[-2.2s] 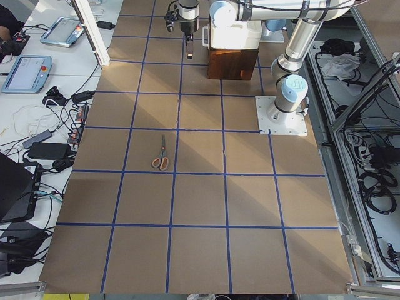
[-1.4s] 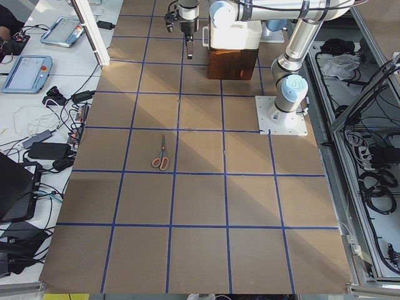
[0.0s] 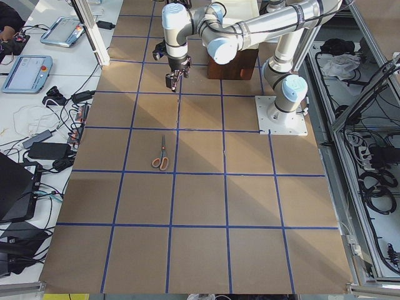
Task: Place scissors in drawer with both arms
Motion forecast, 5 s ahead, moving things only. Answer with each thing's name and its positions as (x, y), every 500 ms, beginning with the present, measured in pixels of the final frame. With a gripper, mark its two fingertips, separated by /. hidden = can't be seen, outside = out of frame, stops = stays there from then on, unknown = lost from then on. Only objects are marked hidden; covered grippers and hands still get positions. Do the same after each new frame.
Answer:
orange-handled scissors: (161, 157) (161, 157) (161, 157) (161, 157) (161, 157) (161, 157) (161, 157) (160, 157) (159, 154) (158, 143) (157, 131)
robot's left gripper: (175, 92)/(186, 80) (167, 111)/(182, 100) (158, 132)/(176, 125) (155, 145)/(173, 141) (154, 151)/(172, 149) (155, 155)/(170, 154) (155, 154)/(170, 153) (158, 154)/(167, 154) (157, 151)/(164, 151) (155, 136)/(162, 136) (156, 125)/(163, 125)
robot's right gripper: (187, 19)/(174, 17) (195, 25)/(181, 26) (200, 31)/(185, 35) (204, 36)/(190, 40) (205, 36)/(191, 41) (206, 37)/(192, 41) (206, 38)/(192, 43) (206, 39)/(192, 44) (204, 40)/(190, 44) (202, 41)/(188, 45) (198, 42)/(184, 45)

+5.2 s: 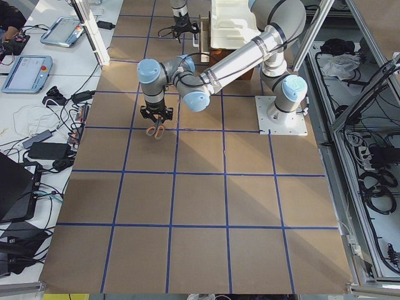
wooden drawer with white handle: (215, 41) (212, 41) (211, 41) (210, 41) (209, 41) (205, 41) (202, 41) (200, 41) (198, 41) stops
robot's right gripper: (195, 41)/(181, 44) (192, 39)/(178, 42) (192, 40)/(178, 43) (191, 42)/(177, 45) (188, 42)/(174, 45) (185, 42)/(171, 45) (181, 42)/(166, 44) (178, 44)/(164, 45) stops

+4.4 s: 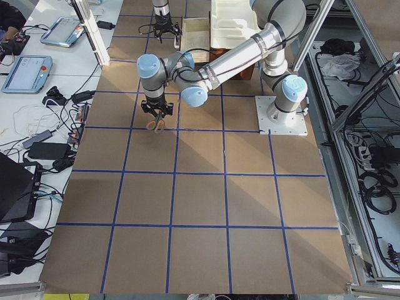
orange-handled scissors: (157, 120) (157, 120) (157, 120) (157, 120) (156, 111) (155, 99) (161, 78) (170, 54) (180, 42) (186, 39) (190, 40)
robot's left gripper: (157, 117)/(164, 118) (157, 117)/(164, 118) (157, 117)/(164, 118) (157, 117)/(164, 118) (156, 114)/(163, 115) (155, 100)/(162, 101) (158, 75)/(165, 77) (168, 52)/(175, 53) (179, 40)/(185, 41) (186, 38)/(192, 39) (192, 40)/(198, 40)
robot's right gripper: (177, 43)/(162, 44) (176, 43)/(162, 44) (176, 43)/(162, 44) (176, 39)/(162, 40) (179, 19)/(164, 18) outside outside outside outside stops

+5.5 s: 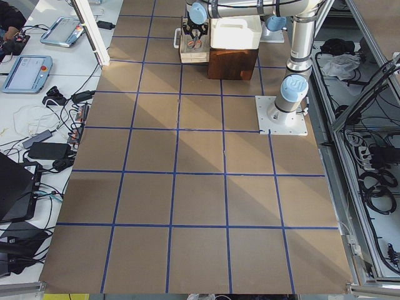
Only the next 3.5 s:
robot's left gripper: (194, 41)/(199, 41) (194, 42)/(199, 41) (189, 40)/(202, 39) (183, 34)/(198, 30) (177, 36)/(187, 26) (173, 49)/(176, 36) (177, 59)/(178, 46) (182, 58)/(183, 45)

